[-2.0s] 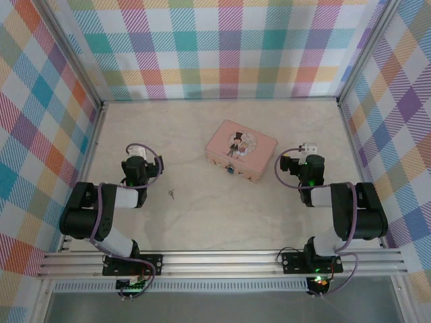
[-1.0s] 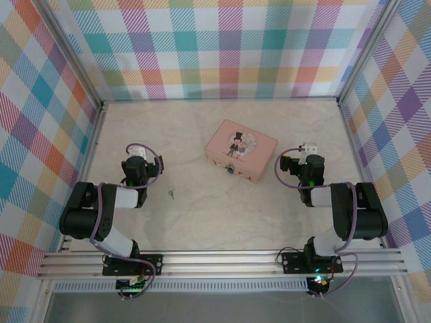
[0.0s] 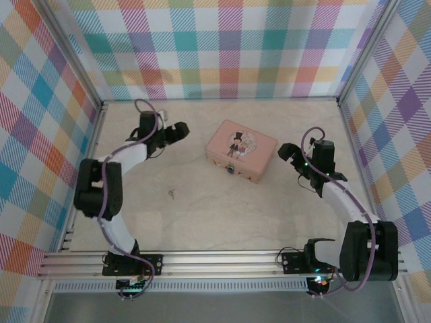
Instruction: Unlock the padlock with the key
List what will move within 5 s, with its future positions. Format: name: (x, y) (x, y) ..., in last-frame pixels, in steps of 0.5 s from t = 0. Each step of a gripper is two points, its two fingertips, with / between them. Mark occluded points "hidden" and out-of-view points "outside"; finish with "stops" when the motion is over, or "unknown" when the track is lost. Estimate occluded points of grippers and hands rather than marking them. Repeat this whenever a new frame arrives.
pink tin box: (241, 151) (241, 151) (237, 151) (229, 149) stops
robot's left gripper: (173, 137)/(187, 130) (211, 140)/(224, 136) (204, 155)/(217, 150) (196, 156)/(210, 151) (183, 159)/(199, 153) (161, 185)/(173, 181) (165, 197)/(173, 195) (168, 193)/(175, 191) (173, 189)/(173, 189) (180, 176)/(180, 176) (202, 154)/(202, 154)
robot's right gripper: (282, 149)/(298, 162) (271, 155)/(283, 168) (255, 139)/(267, 149) (246, 136)/(258, 146) (250, 140)/(264, 148) (248, 159)/(261, 163) (244, 170)/(257, 173) (244, 172)/(257, 175) (244, 173)/(257, 176) (240, 166)/(251, 169) (233, 156)/(237, 157)

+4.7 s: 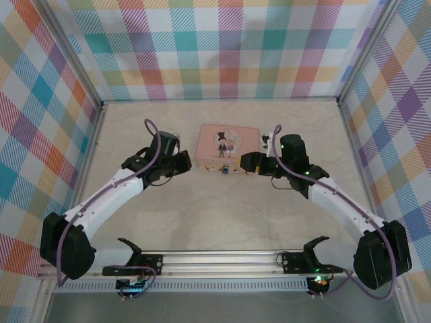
small silver key: hidden hidden hidden (223, 150) (223, 151) (222, 150) (221, 151) (221, 153) (223, 157) (223, 163) (223, 166)
robot's left gripper: (189, 163)/(189, 163) (210, 149)/(210, 149) (221, 149)/(221, 149) (221, 149)/(221, 149) (222, 149)/(222, 149) (221, 148)/(221, 148) (220, 146)/(220, 146) (215, 148)/(221, 145) (217, 152)/(224, 150) (221, 154)/(227, 154) (226, 159)/(226, 159)
robot's right gripper: (238, 161)/(246, 163) (228, 154)/(230, 155) (225, 150)/(227, 150) (226, 148)/(227, 147) (225, 149)/(225, 149) (222, 152)/(223, 151) (221, 154)/(221, 154) (221, 157)/(221, 157) (223, 164)/(223, 163) (223, 170)/(223, 170) (224, 173)/(223, 173)

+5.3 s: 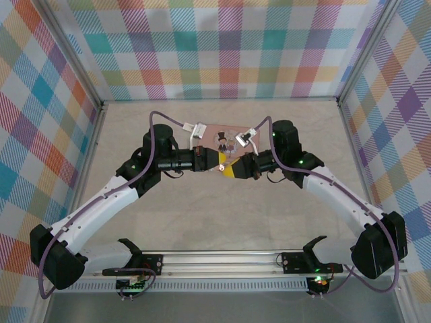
small silver key: (222, 166) (220, 159) (218, 153) (218, 151) (215, 152) (212, 152) (220, 152) (243, 149) hidden hidden hidden
robot's left gripper: (226, 158)/(226, 158) (220, 152)/(220, 152) (219, 146)/(219, 146) (219, 145)/(219, 145) (215, 144)/(215, 144) (214, 144)/(214, 144) (212, 145)/(212, 145) (196, 151)/(207, 147) (181, 162)/(202, 155) (195, 153)/(212, 146) (195, 152)/(212, 145)
robot's right gripper: (224, 172)/(224, 172) (229, 162)/(231, 160) (223, 153)/(226, 152) (218, 151)/(219, 151) (215, 152)/(216, 152) (213, 154)/(214, 154) (213, 155)/(213, 155) (230, 151)/(230, 151) (270, 145)/(270, 145) (270, 151)/(271, 151) (258, 140)/(259, 140)

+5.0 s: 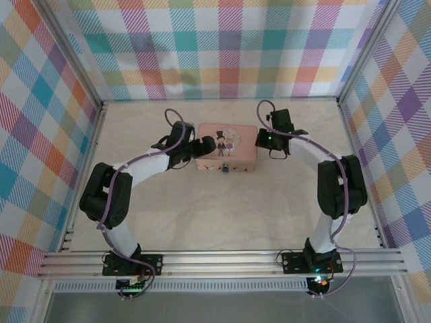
small silver key: hidden hidden hidden (249, 160) (245, 152) hidden hidden hidden (232, 147) (235, 143) (237, 141)
robot's left gripper: (195, 152)/(212, 145) (183, 156)/(201, 150) (202, 176)/(220, 173) (209, 175)/(225, 171) (220, 145)/(231, 136) (238, 149)/(246, 142) (239, 147)/(243, 144) (237, 146)/(237, 146) (231, 139)/(231, 139) (234, 136)/(234, 136) (236, 133)/(236, 133)
robot's right gripper: (258, 140)/(259, 140) (256, 139)/(257, 139) (257, 149)/(258, 149) (251, 160)/(252, 160) (248, 156)/(249, 155) (240, 151)/(240, 150) (239, 149)/(240, 149) (236, 153)/(243, 148) (250, 138)/(258, 136) (238, 136)/(239, 136) (238, 137)/(238, 137)

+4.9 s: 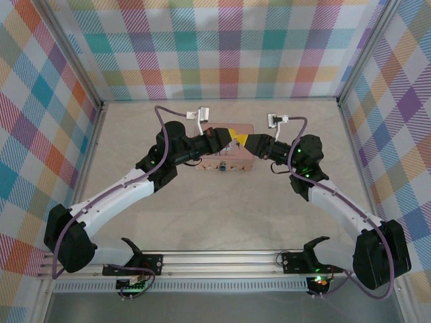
pink tin box: (224, 147) (224, 147) (224, 147) (224, 147) (224, 147) (224, 147) (224, 146) (227, 144) (230, 143) (230, 143) (230, 139)
small silver key: (237, 141) (236, 140) (236, 138) (248, 137) hidden hidden hidden hidden hidden hidden hidden
small blue padlock: (222, 168) (222, 168) (222, 168) (222, 168) (222, 168) (222, 168) (224, 166) (229, 165) (233, 163) (232, 161) (230, 159)
robot's left gripper: (235, 133)/(235, 133) (237, 133)/(237, 132) (235, 133)/(237, 132) (212, 150)/(222, 147) (207, 175)/(221, 173) (213, 175)/(232, 175) (217, 169)/(236, 173) (225, 167)/(242, 174) (233, 166)/(244, 172) (235, 164)/(245, 168) (226, 165)/(239, 167)
robot's right gripper: (238, 137)/(239, 137) (238, 136)/(238, 136) (237, 136)/(237, 136) (250, 137)/(250, 137) (261, 136)/(261, 136) (258, 120)/(259, 120) (251, 110)/(251, 110) (248, 115)/(248, 115) (247, 123)/(248, 123) stops

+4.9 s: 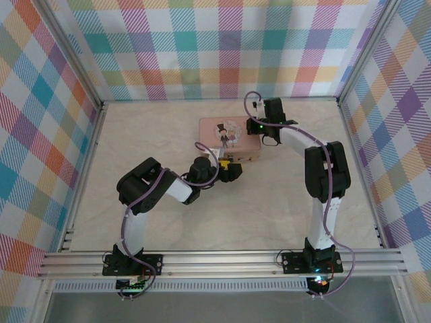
robot's left gripper: (229, 162)/(241, 164) (223, 163)/(238, 165) (228, 157)/(244, 162) (233, 157)/(248, 161) (234, 155)/(245, 156) (237, 154)/(246, 154) (236, 155)/(240, 154) (234, 153)/(236, 153) (234, 153)/(239, 153) stops
robot's right gripper: (248, 124)/(248, 124) (259, 114)/(259, 114) (262, 124)/(263, 124) (259, 125)/(260, 125) (259, 126)/(259, 126) (258, 126)/(259, 126) (258, 127)/(259, 127) (259, 129)/(259, 129) (258, 129)/(258, 129) (265, 130)/(266, 130) (260, 133)/(261, 133)

